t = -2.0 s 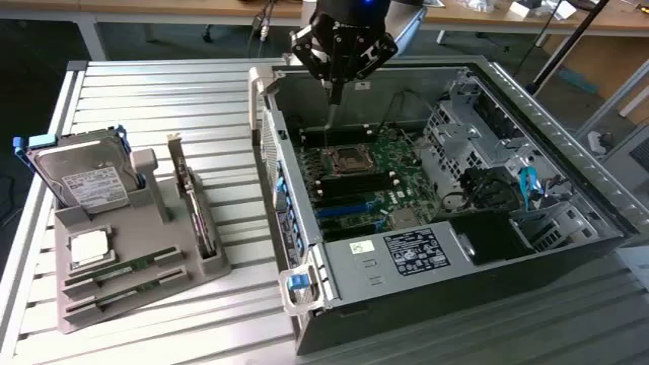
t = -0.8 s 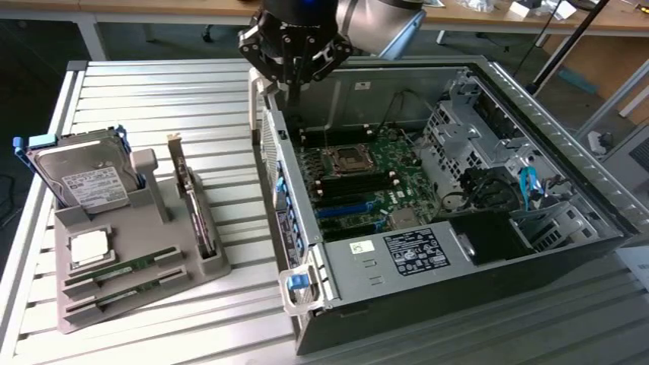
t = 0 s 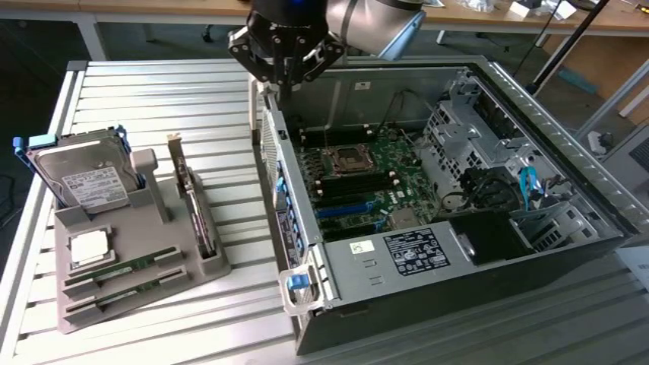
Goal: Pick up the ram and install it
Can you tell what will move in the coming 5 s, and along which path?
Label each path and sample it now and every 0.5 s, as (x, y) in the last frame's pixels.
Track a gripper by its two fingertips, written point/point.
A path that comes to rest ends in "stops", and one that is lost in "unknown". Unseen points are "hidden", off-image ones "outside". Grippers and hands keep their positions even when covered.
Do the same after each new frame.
gripper: (285, 103)/(284, 103) (282, 103)/(282, 103) (264, 105)/(263, 105) (247, 106)/(247, 106) (237, 107)/(236, 107) (229, 107)/(229, 107) (225, 108)/(224, 108) (215, 108)/(214, 108) (195, 110)/(195, 110) (168, 112)/(167, 112) (141, 114)/(140, 114)

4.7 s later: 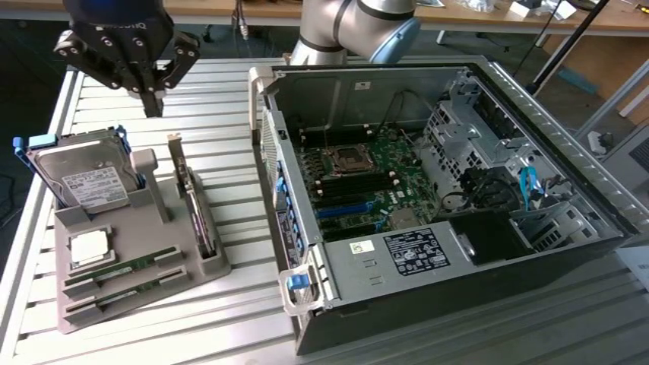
gripper: (155, 112)/(155, 113) (132, 114)/(131, 114) (115, 115)/(114, 115) (115, 116)/(114, 116) (114, 118)/(114, 118) (114, 124)/(113, 124) (113, 129)/(113, 129) (113, 133)/(112, 133) (112, 138)/(111, 138) (111, 142)/(111, 142) (111, 147)/(110, 147)

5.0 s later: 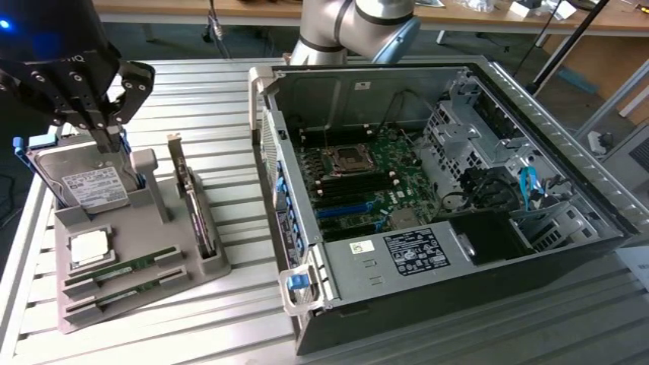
gripper: (111, 147)/(110, 147) (109, 158)/(109, 158) (108, 171)/(107, 171) (107, 180)/(106, 180) (106, 187)/(105, 187) stops

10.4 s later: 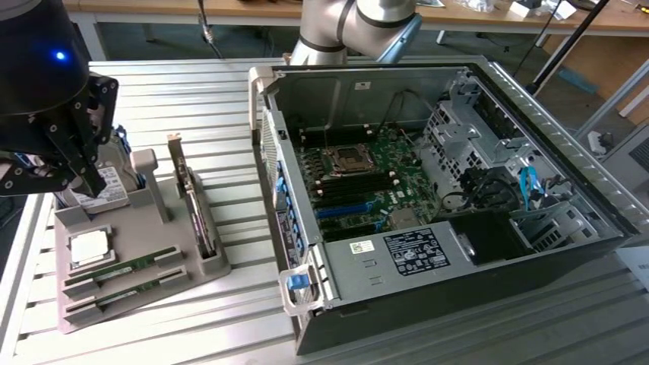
gripper: (94, 191)/(94, 191) (93, 191)/(93, 192) (93, 192)/(92, 192) (92, 192)/(92, 193) (91, 193)/(91, 193) (90, 193)/(90, 194) (90, 194)/(90, 194) (89, 194)/(89, 195) (89, 195)/(89, 195) (89, 194)/(89, 196) (90, 184)/(88, 206)

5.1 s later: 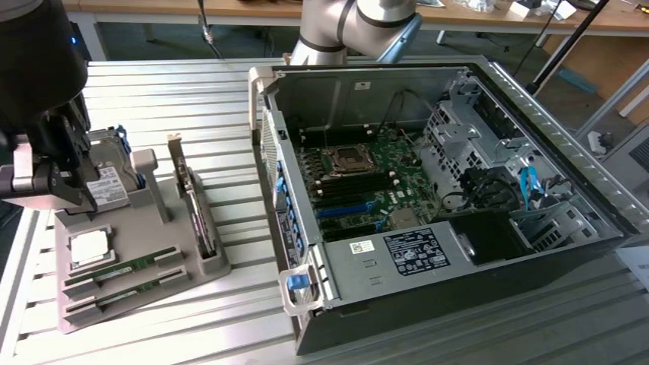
gripper: (90, 183)/(88, 207) (90, 181)/(87, 209) (90, 181)/(88, 209) (94, 188)/(91, 216) (96, 196)/(94, 224) (99, 208)/(98, 236) (101, 215)/(100, 243) (102, 222)/(102, 250) (104, 227)/(105, 254) (104, 230)/(107, 257) (105, 232)/(108, 259)

